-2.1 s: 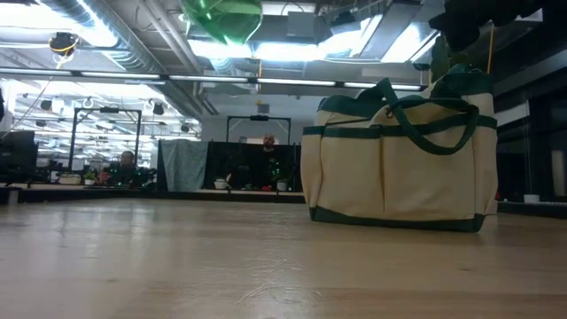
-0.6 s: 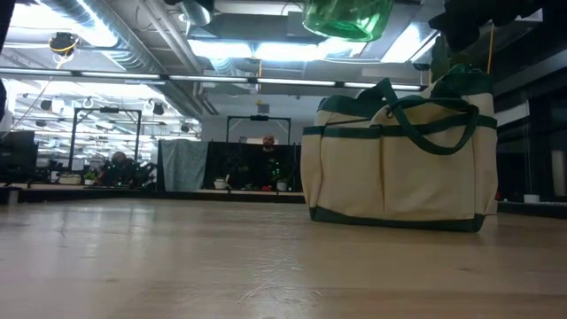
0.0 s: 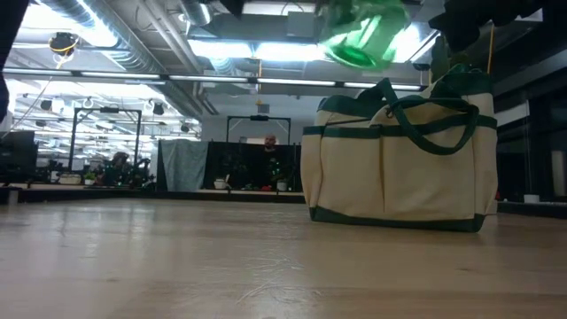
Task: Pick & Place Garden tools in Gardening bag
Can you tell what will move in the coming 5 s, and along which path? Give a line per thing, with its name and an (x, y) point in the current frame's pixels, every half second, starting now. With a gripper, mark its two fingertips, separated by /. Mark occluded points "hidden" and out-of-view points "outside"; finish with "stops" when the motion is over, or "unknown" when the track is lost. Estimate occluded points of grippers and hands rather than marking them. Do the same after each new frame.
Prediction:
green spray bottle: (369, 12) (399, 23) (399, 46) (401, 67) (402, 84) (403, 104) (401, 112) (393, 92) (375, 47) (336, 9) (348, 9)
robot's left gripper: outside outside outside (440, 22)/(430, 25) (437, 57)/(430, 56) (434, 74)/(431, 70) (427, 88)/(424, 83) (424, 77)/(421, 71) (417, 4)/outside outside outside

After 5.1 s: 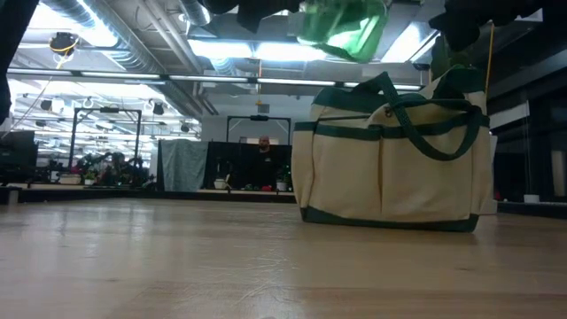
green spray bottle: (353, 11) (378, 35) (381, 59) (374, 85) (369, 108) (363, 119) stops
beige and green gardening bag: (392, 156) (392, 156) (390, 156) (385, 156) (378, 155) (368, 155) stops
robot's left gripper: outside outside (431, 24)/(433, 22) (424, 44)/(426, 40) (406, 84)/(408, 82) (395, 103)/(397, 100) (366, 62)/(366, 49) outside outside (194, 15)/(184, 1) (185, 55)/(175, 44)

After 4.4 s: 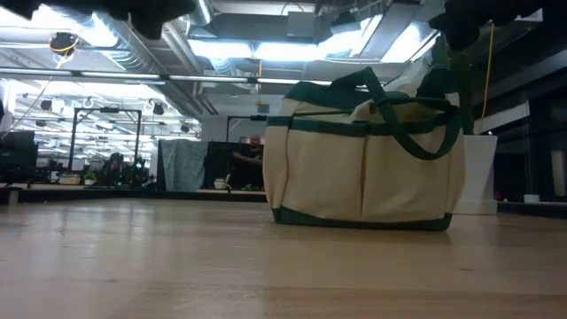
robot's left gripper: (195, 5)/outside (187, 46)/(177, 33) (184, 59)/(173, 48) stops

